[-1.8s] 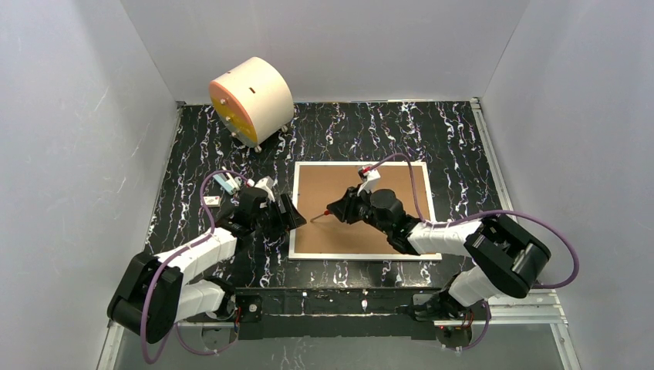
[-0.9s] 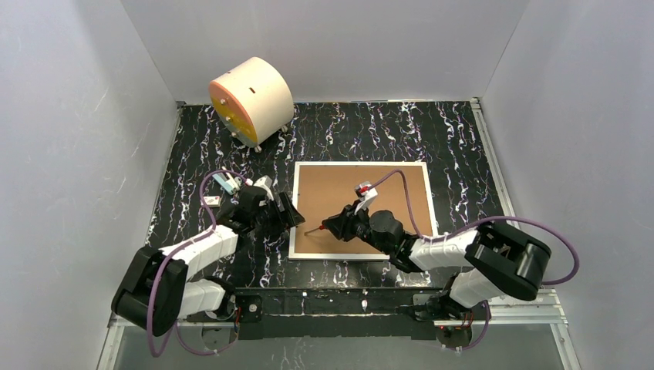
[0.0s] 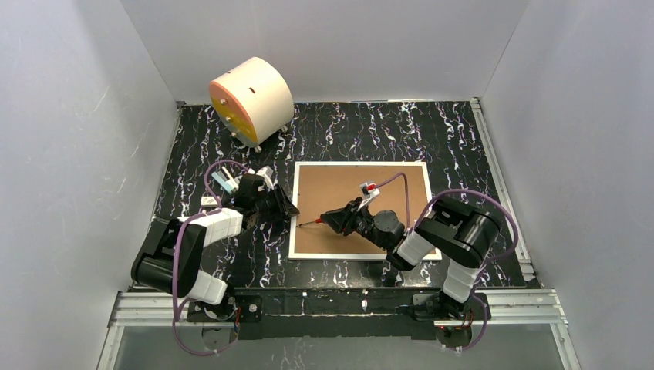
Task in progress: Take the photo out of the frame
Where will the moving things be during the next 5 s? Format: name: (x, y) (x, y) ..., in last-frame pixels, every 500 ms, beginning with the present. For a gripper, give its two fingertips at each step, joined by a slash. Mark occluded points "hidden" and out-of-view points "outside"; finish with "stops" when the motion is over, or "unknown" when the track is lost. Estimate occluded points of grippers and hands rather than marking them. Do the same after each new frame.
red and blue screwdriver: (322, 220) (322, 220) (317, 216) (312, 211) (307, 207) (312, 198) (321, 188) (327, 182) (327, 184) (326, 185) (321, 183)
robot's right gripper: (322, 214)/(325, 212) (322, 214)/(325, 213) (316, 211)/(319, 210) (294, 197)/(299, 196) (295, 196)/(300, 195) (323, 186)/(328, 186) (328, 171)/(331, 171) (325, 173)/(328, 173) stops

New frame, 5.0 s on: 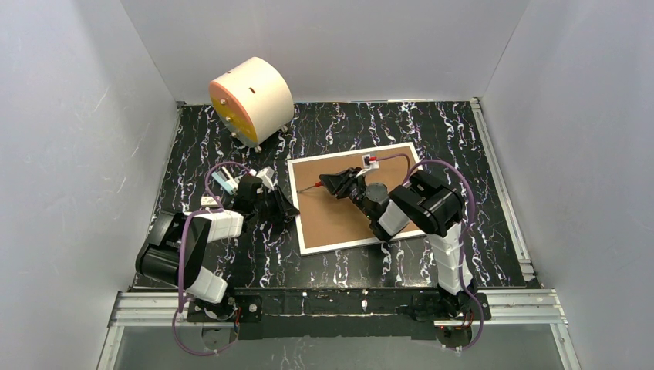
red and blue screwdriver: (321, 183) (313, 177) (297, 171) (302, 174) (322, 173) (317, 173) (310, 170) (301, 165) (310, 162) (357, 147) (418, 167)
robot's right gripper: (321, 176)/(324, 175) (306, 170)/(310, 168) (285, 169)/(288, 165) (291, 171)/(295, 168) (317, 163)/(320, 162) (312, 164)/(314, 164) (304, 161)/(306, 160) (284, 158)/(286, 157) (298, 155)/(301, 154) (353, 133)/(357, 134) (416, 157)/(420, 158)

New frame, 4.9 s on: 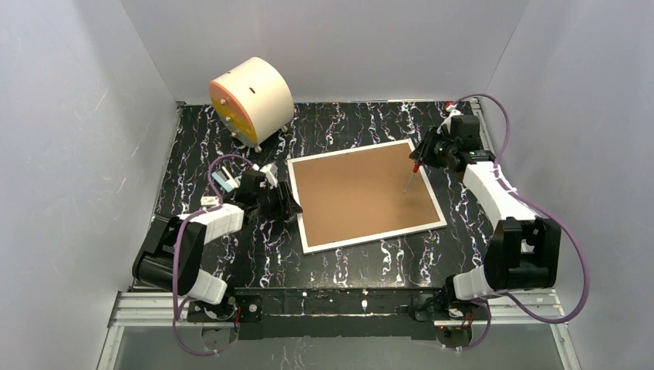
red and blue screwdriver: (417, 166) (425, 176) (384, 182) (369, 182) (364, 186) (353, 196) (346, 200) (343, 200) (344, 193) (332, 187) (325, 179)
robot's left gripper: (289, 213)/(301, 210) (284, 209)/(298, 206) (336, 191)/(351, 197) (359, 201)/(370, 212) (361, 213)/(362, 214) (336, 219)/(337, 221) (328, 223)/(329, 225) (323, 210)/(331, 223) (289, 189)/(315, 201) (282, 212)/(306, 206) (287, 207)/(297, 203)
robot's right gripper: (412, 155)/(417, 157) (420, 167)/(425, 168) (376, 169)/(380, 170) (357, 172)/(360, 173) (354, 175)/(357, 176) (353, 187)/(359, 187) (351, 194)/(353, 194) (348, 193)/(349, 193) (351, 184)/(354, 185) (335, 177)/(338, 177) (328, 173)/(330, 172)

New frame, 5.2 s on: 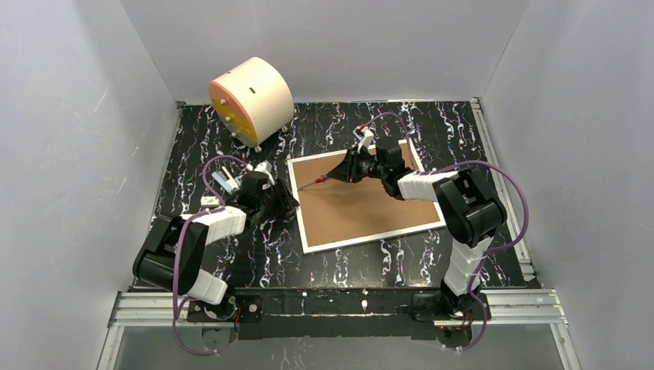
red and blue screwdriver: (324, 178) (319, 175) (314, 173) (303, 169) (311, 169) (316, 173) (315, 174) (316, 172) (311, 171) (299, 167) (322, 165)
robot's right gripper: (329, 173)/(331, 172) (328, 174)/(331, 173) (316, 168)/(319, 166) (293, 165)/(297, 162) (315, 158)/(319, 156) (315, 166)/(318, 165) (321, 161)/(324, 160) (319, 162)/(322, 161) (314, 160)/(317, 159) (288, 154)/(291, 152) (287, 155)/(290, 152)

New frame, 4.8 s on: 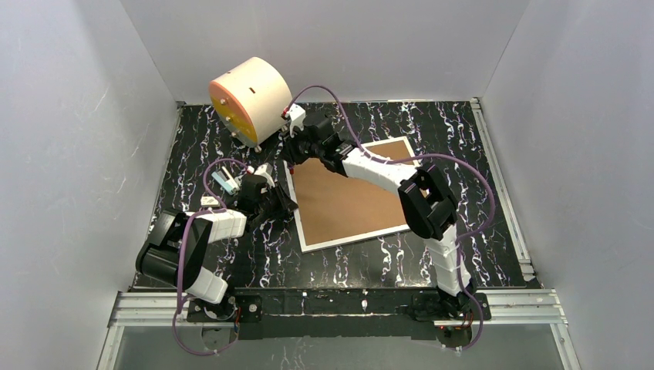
red and blue screwdriver: (291, 165) (359, 165) (427, 165) (455, 192) (454, 208) stops
robot's left gripper: (293, 207)/(296, 206) (292, 210)/(296, 208) (284, 218)/(296, 215) (285, 208)/(299, 206) (285, 210)/(301, 209) (284, 209)/(301, 208) (281, 209)/(299, 209) (276, 208)/(296, 207) stops
robot's right gripper: (280, 156)/(284, 153) (331, 130)/(335, 129) (434, 137)/(439, 138) (458, 180)/(464, 181) (451, 201)/(456, 202) (448, 201)/(456, 202) (444, 176)/(456, 179) (371, 222)/(385, 229) (367, 227)/(379, 237) (372, 228)/(383, 239) (373, 231)/(379, 237)

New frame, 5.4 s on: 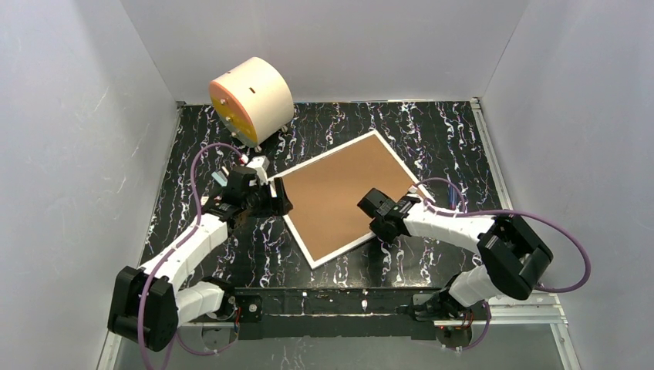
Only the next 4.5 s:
white picture frame with brown backing: (347, 194) (341, 203) (335, 213) stops
robot's left gripper: (271, 207)/(292, 205) (263, 204)/(287, 202) (259, 230)/(282, 224) (269, 240)/(289, 233) (270, 258)/(290, 255) (277, 259)/(290, 259) (284, 260)/(288, 260) stops
robot's right gripper: (378, 231)/(379, 232) (388, 220)/(389, 221) (387, 210)/(388, 209) (379, 195)/(396, 189) (355, 179)/(373, 179) (317, 193)/(333, 195) (298, 206)/(314, 208) (273, 207)/(289, 209) stops

